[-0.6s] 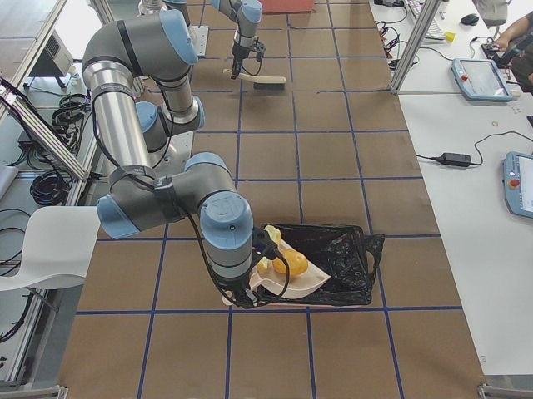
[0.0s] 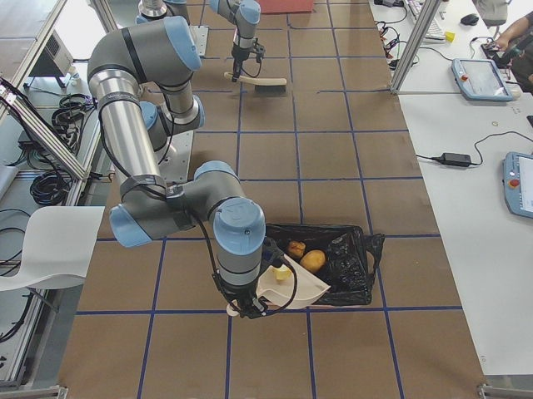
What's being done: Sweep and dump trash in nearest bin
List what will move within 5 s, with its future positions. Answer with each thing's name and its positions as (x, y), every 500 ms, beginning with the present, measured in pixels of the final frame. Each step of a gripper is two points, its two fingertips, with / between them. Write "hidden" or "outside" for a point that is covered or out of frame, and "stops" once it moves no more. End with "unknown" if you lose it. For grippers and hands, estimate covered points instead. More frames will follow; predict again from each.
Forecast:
beige dustpan: (289, 285) (305, 265) (320, 246) (337, 223) (360, 189) (370, 163) (369, 144) (366, 125) (356, 109) (346, 93) (340, 87)
pale yellow food chunk: (282, 272) (287, 272) (291, 271) stops
robot's left gripper: (235, 78)/(235, 81) (236, 80)/(235, 84) (235, 77)/(235, 81) (235, 77)/(235, 81) (234, 78)/(234, 82) (235, 74)/(234, 83) (240, 69)/(239, 79) (255, 42)/(254, 52) (269, 13)/(266, 22) outside/(273, 7) outside/(277, 1)
robot's right gripper: (234, 307)/(244, 316) (243, 301)/(253, 310) (253, 282)/(265, 290) (291, 249)/(302, 255) (320, 209)/(331, 214) (326, 173)/(335, 178) (331, 149)/(339, 154) (328, 131)/(335, 136) (320, 112)/(324, 118) (308, 90)/(312, 95) (300, 80)/(303, 85)

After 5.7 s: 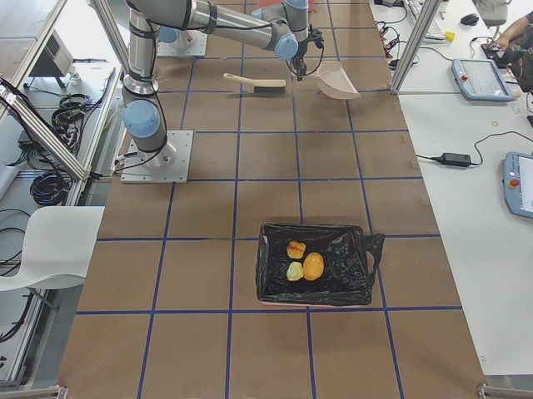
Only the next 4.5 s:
robot's right gripper: (297, 76)/(299, 81) (297, 77)/(298, 81) (295, 75)/(296, 80) (294, 76)/(296, 80) (295, 74)/(299, 84) (303, 68)/(308, 81) (296, 59)/(301, 74) (284, 48)/(288, 64) (283, 44)/(287, 60) (283, 44)/(287, 60)

